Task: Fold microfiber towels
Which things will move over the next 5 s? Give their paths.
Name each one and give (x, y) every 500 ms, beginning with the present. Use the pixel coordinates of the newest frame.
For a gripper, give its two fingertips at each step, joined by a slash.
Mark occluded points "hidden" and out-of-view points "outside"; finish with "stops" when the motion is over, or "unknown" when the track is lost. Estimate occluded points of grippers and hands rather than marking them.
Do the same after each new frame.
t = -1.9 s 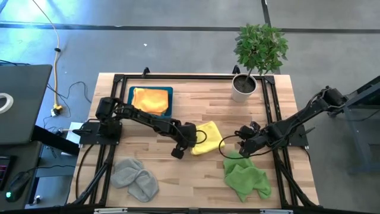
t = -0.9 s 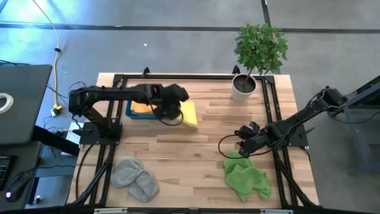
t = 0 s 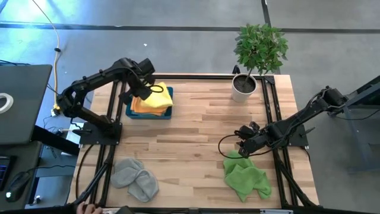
yellow microfiber towel: (156, 96) (154, 99) (150, 102) stops
gray microfiber towel: (135, 180) (135, 180) (135, 180) (135, 180) (135, 180) (135, 180) (140, 179) (156, 175) (176, 169) (195, 163) (198, 131)
robot's left gripper: (141, 96)/(141, 96) (144, 93)/(143, 95) (146, 98)/(147, 102) (146, 119)/(148, 123) (135, 160)/(135, 165) (131, 175)/(131, 181) (139, 171)/(139, 176) (155, 169)/(155, 170) (186, 164)/(185, 164) (195, 157)/(195, 157) (196, 123)/(196, 123)
robot's right gripper: (236, 143)/(238, 138) (236, 143)/(238, 138) (236, 143)/(238, 138) (236, 143)/(238, 138) (236, 143)/(238, 138) (236, 143)/(238, 138) (236, 143)/(238, 138) (236, 143)/(238, 138) (236, 143)/(238, 138) (235, 143)/(237, 138) (226, 140)/(228, 135)

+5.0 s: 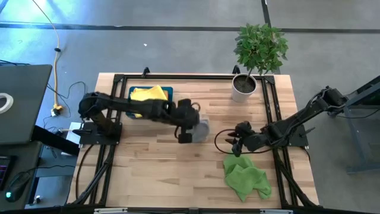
gray microfiber towel: (198, 128) (200, 131) (201, 128) (199, 129) (204, 128) (209, 124) (212, 123) (214, 121) (212, 126) (214, 137) (215, 142)
robot's left gripper: (196, 124)/(196, 124) (198, 121)/(198, 121) (201, 120)/(201, 120) (195, 121)/(195, 121) (201, 119)/(201, 119) (207, 115)/(207, 115) (194, 122)/(194, 122) (190, 100)/(190, 101) (195, 119)/(195, 122) (211, 130)/(209, 138) (216, 128)/(213, 136)
robot's right gripper: (225, 140)/(227, 135) (219, 130)/(222, 125) (212, 126)/(216, 119) (210, 134)/(212, 126) (210, 131)/(212, 124) (210, 132)/(211, 126) (212, 129)/(212, 129) (223, 106)/(223, 106) (220, 124)/(220, 124) (221, 135)/(221, 135) (222, 140)/(222, 140)

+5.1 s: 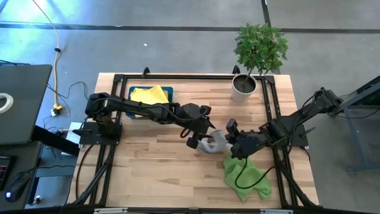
gray microfiber towel: (215, 143) (213, 144) (214, 151) (214, 154) (215, 156) (215, 159) (215, 156) (213, 152) (214, 151) (210, 150) (205, 129)
robot's left gripper: (216, 130)/(213, 137) (215, 127)/(212, 135) (212, 141)/(208, 147) (213, 132)/(210, 139) (213, 138)/(209, 145) (212, 146)/(207, 152) (209, 148)/(204, 154) (210, 141)/(206, 147) (207, 142)/(204, 148) (200, 139)/(200, 139) (189, 105)/(189, 105)
robot's right gripper: (222, 139)/(222, 139) (220, 142)/(220, 142) (220, 144)/(220, 144) (220, 150)/(220, 150) (219, 150)/(219, 150) (219, 150)/(219, 150) (217, 144)/(217, 144) (215, 141)/(215, 141) (215, 141)/(215, 141) (217, 141)/(217, 141) (217, 120)/(217, 120)

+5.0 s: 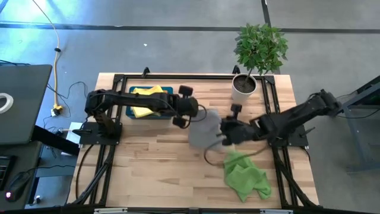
gray microfiber towel: (205, 129) (206, 125) (206, 121) (204, 129) (201, 134) (203, 136) (205, 137) (205, 138) (205, 138) (205, 138) (203, 135)
robot's left gripper: (189, 105)/(189, 105) (185, 83)/(185, 83) (180, 126)/(180, 126) (178, 140)/(178, 140) (175, 147)/(175, 147) (176, 146)/(176, 146) (175, 148)/(175, 148) (174, 148)/(172, 152) (176, 140)/(175, 145) (172, 140)/(171, 145) (175, 142)/(173, 147)
robot's right gripper: (217, 120)/(217, 120) (221, 93)/(221, 93) (218, 134)/(218, 134) (222, 163)/(223, 158) (208, 140)/(210, 134) (226, 165)/(228, 161) (216, 144)/(217, 141) (215, 141)/(216, 139) (214, 121)/(216, 118) (210, 132)/(211, 129) (216, 135)/(218, 132)

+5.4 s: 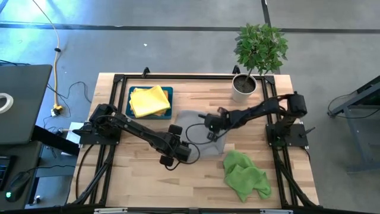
gray microfiber towel: (201, 133) (201, 127) (201, 127) (201, 127) (201, 127) (201, 128) (202, 131) (201, 137) (198, 143) stops
robot's left gripper: (175, 141)/(173, 146) (184, 139)/(182, 144) (188, 126)/(188, 131) (187, 124)/(187, 129) (187, 125)/(187, 129) (187, 124)/(187, 129) (186, 122)/(187, 127) (184, 130)/(184, 135) (183, 142)/(182, 147) (177, 146)/(176, 151) (171, 159)/(168, 164)
robot's right gripper: (212, 127)/(213, 124) (210, 118)/(211, 115) (213, 129)/(214, 127) (213, 142)/(214, 139) (210, 133)/(211, 131) (213, 148)/(214, 145) (217, 166)/(217, 163) (223, 136)/(225, 134) (224, 120)/(225, 118) (213, 148)/(214, 145) (212, 174)/(213, 166)

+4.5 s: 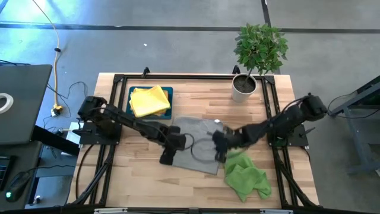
gray microfiber towel: (195, 144) (195, 144) (195, 144) (194, 145) (190, 147) (190, 140) (190, 135) (190, 134) (191, 133) (192, 134) (193, 143)
robot's left gripper: (177, 146)/(176, 151) (171, 159)/(168, 164) (166, 158)/(164, 164) (165, 161)/(165, 162) (163, 166)/(163, 166) (166, 141)/(166, 142) (167, 126)/(167, 126) (168, 119)/(168, 122) (167, 112)/(167, 116) (168, 134)/(167, 138) (169, 151)/(169, 156)
robot's right gripper: (213, 148)/(214, 145) (212, 174)/(213, 166) (212, 180)/(213, 172) (214, 173)/(215, 171) (215, 171)/(215, 171) (215, 142)/(215, 142) (213, 127)/(213, 126) (215, 123)/(216, 118) (211, 126)/(213, 122) (212, 139)/(213, 136) (221, 129)/(223, 126)

